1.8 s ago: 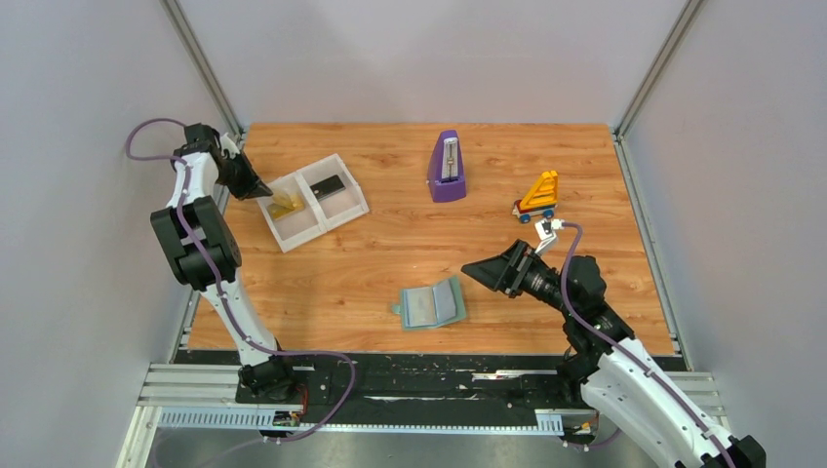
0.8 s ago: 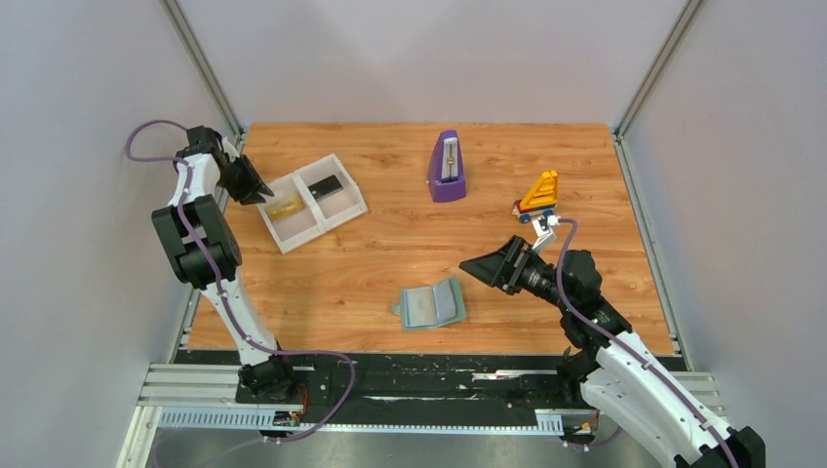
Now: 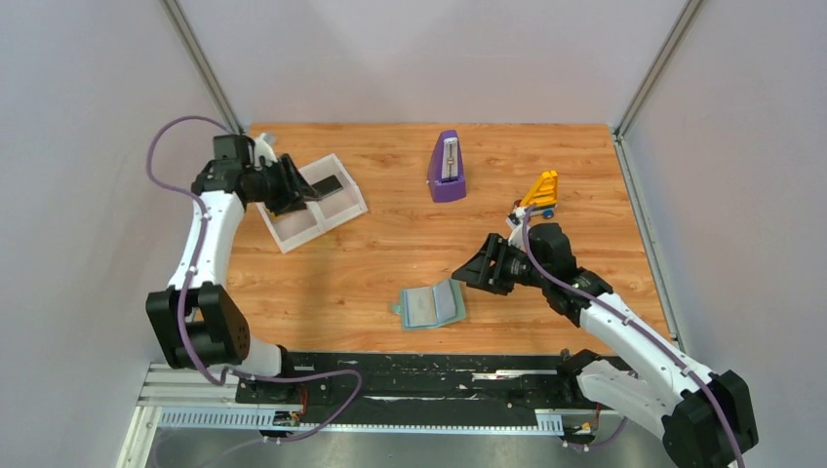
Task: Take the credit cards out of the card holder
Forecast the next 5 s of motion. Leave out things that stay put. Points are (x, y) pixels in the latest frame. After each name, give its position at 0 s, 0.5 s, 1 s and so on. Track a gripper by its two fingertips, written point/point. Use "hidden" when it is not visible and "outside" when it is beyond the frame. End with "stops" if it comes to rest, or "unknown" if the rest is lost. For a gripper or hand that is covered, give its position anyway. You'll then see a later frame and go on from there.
robot's left gripper: (307, 205)/(320, 196) (372, 276)/(384, 273) (381, 297)/(394, 294) (382, 307)/(395, 303) (387, 307)/(399, 304) (394, 307)/(394, 307) (395, 303)/(395, 303) (393, 307)/(393, 307) stops
robot's right gripper: (453, 276)/(466, 282) (430, 282)/(442, 286) (420, 297)/(438, 302) (416, 300)/(435, 304) (416, 305)/(439, 309) (408, 305)/(436, 307) (411, 307)/(437, 306) (411, 306)/(438, 305) (416, 305)/(438, 305) (421, 304)/(446, 303) (426, 301)/(458, 300)

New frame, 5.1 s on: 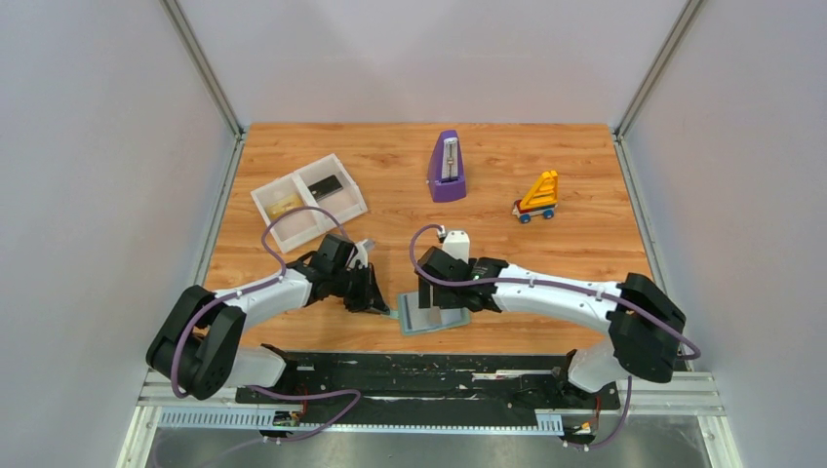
robot's left gripper: (388, 311)/(388, 311) (383, 309)/(391, 307) (394, 295)/(403, 293) (400, 299)/(405, 298) (400, 307)/(403, 306) (402, 307)/(405, 307) (402, 307)/(405, 307) (401, 307)/(406, 306) (402, 303)/(410, 302) (407, 306)/(409, 305) (409, 305)/(411, 304)
robot's right gripper: (426, 298)/(457, 296) (426, 290)/(444, 289) (437, 298)/(447, 299) (435, 303)/(442, 304) (431, 306)/(437, 308) (430, 308)/(432, 308) (434, 306)/(435, 307) (439, 303)/(440, 303) (434, 304)/(438, 305) (428, 307)/(433, 308) (429, 308)/(431, 308)

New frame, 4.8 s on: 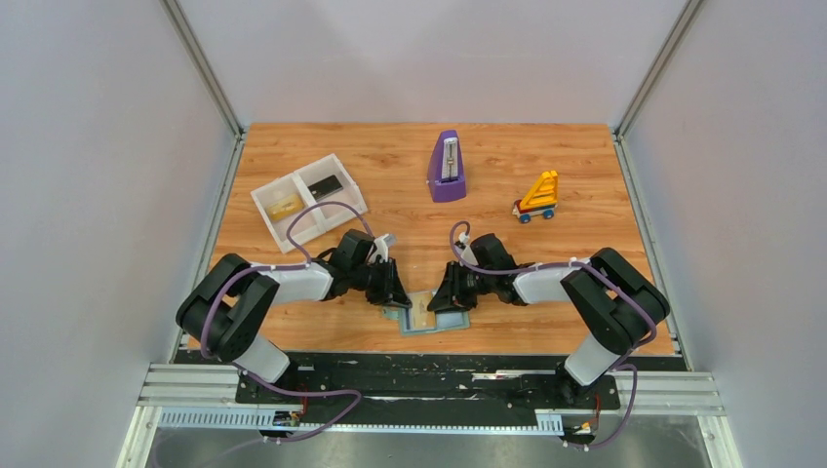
gold credit card: (421, 310) (421, 311) (423, 312) (427, 312) (428, 313) (433, 309) (438, 305) (443, 299) (439, 279) (436, 270) (437, 268)
robot's left gripper: (409, 305)/(411, 304) (409, 305)/(410, 305) (408, 305)/(410, 305) (408, 305)/(410, 305) (408, 305)/(410, 305) (408, 305)/(410, 305) (408, 305)/(410, 305) (401, 308)/(409, 307) (410, 285)/(422, 282) (414, 276)/(423, 270) (415, 270)/(422, 263)
robot's right gripper: (428, 307)/(433, 309) (431, 308)/(432, 308) (434, 309)/(435, 309) (436, 307)/(437, 307) (434, 310)/(439, 312) (433, 309)/(434, 310) (443, 303)/(444, 304) (450, 296)/(451, 296) (449, 278)/(450, 279) (445, 273)/(446, 274) (445, 271)/(445, 271)

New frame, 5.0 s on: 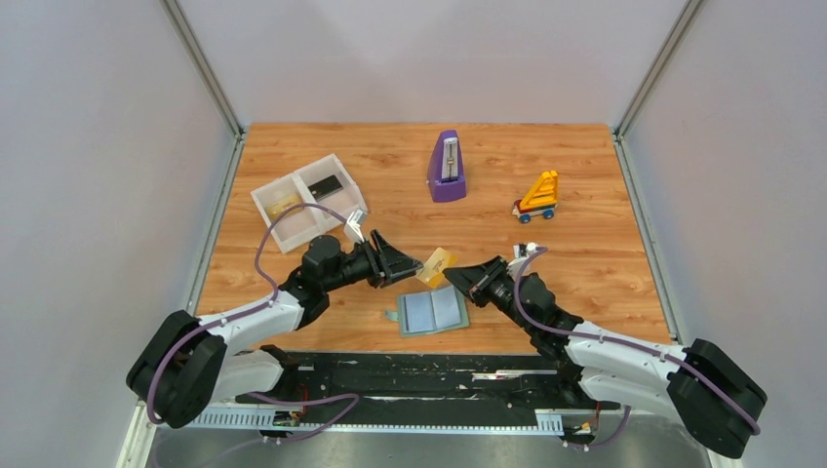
gold credit card: (437, 268) (434, 269) (430, 275) (431, 293) (432, 303) (431, 289) (429, 279) (428, 277) (405, 246) (342, 208) (287, 203)
robot's left gripper: (415, 270)/(422, 263) (415, 275)/(422, 268) (421, 277)/(421, 277) (422, 295)/(422, 295) (422, 303)/(422, 303) (410, 289)/(419, 291) (411, 280)/(418, 280) (412, 278)/(412, 278) (396, 251)/(396, 251) (331, 200)/(331, 200) (278, 203)/(278, 203)
robot's right gripper: (445, 270)/(445, 271) (443, 271)/(443, 272) (438, 277)/(440, 281) (443, 277)/(452, 274) (442, 294)/(442, 294) (441, 280)/(441, 280) (440, 268)/(440, 269) (443, 271)/(444, 271) (447, 273)/(456, 278) (447, 284)/(456, 289) (446, 288)/(456, 293)

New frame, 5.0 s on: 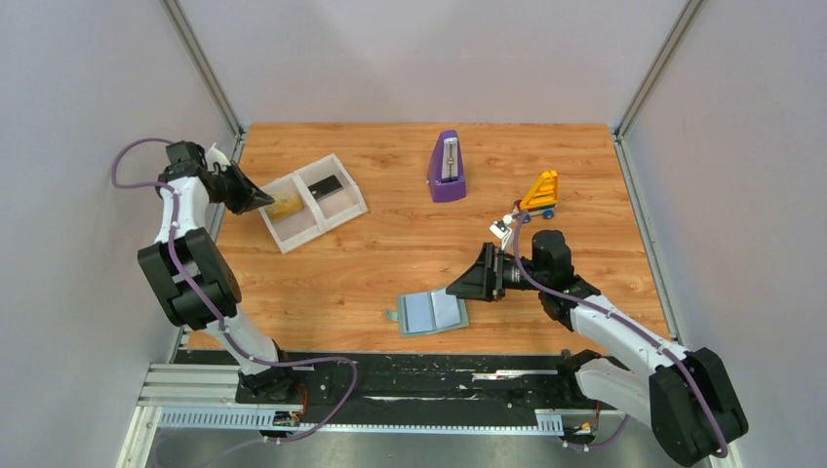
robot's left gripper: (273, 200)/(273, 200) (267, 195)/(267, 195) (267, 197)/(267, 197) (273, 200)/(273, 200) (277, 203)/(277, 203) (270, 203)/(275, 199) (280, 189)/(287, 183) (317, 202)/(327, 197) (355, 270)/(366, 267) (374, 281)/(387, 278) (384, 307)/(398, 305)
robot's right gripper: (446, 288)/(456, 293) (445, 284)/(456, 288) (445, 281)/(457, 285) (446, 279)/(458, 283) (447, 276)/(460, 280) (449, 274)/(461, 279) (448, 271)/(462, 278) (450, 269)/(468, 279) (458, 270)/(479, 283) stops

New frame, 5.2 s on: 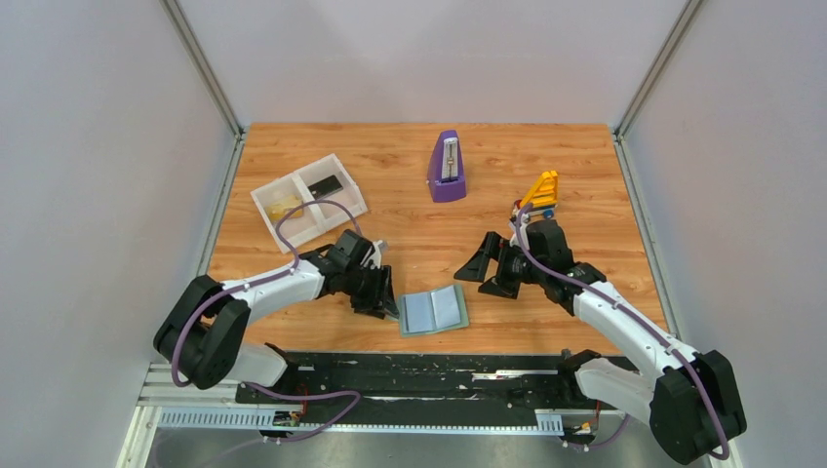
robot's left gripper: (385, 316)/(398, 314) (395, 314)/(395, 314) (397, 303)/(397, 303) stops
robot's right gripper: (455, 275)/(478, 288) (445, 285)/(468, 295) (412, 296)/(434, 301) (409, 307)/(429, 311) (412, 312)/(430, 315) (408, 314)/(428, 317) (412, 313)/(433, 316) (426, 310)/(448, 313) (445, 301)/(468, 304) (419, 301)/(444, 302) (412, 308)/(436, 310)

